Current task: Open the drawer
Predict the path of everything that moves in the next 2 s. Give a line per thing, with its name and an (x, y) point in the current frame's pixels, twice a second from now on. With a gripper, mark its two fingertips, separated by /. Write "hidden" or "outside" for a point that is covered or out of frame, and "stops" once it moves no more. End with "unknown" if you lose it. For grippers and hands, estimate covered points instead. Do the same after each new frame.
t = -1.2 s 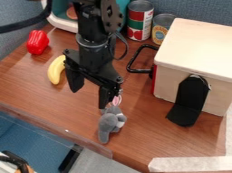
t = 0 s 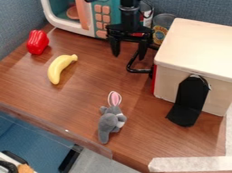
wooden drawer with red front and black handle: (186, 65) (186, 65) (175, 62) (158, 57) (145, 54)
black robot gripper: (116, 56)/(141, 60) (125, 61)/(141, 62) (121, 60)/(128, 61) (106, 53)/(113, 54) (94, 51)/(100, 52)

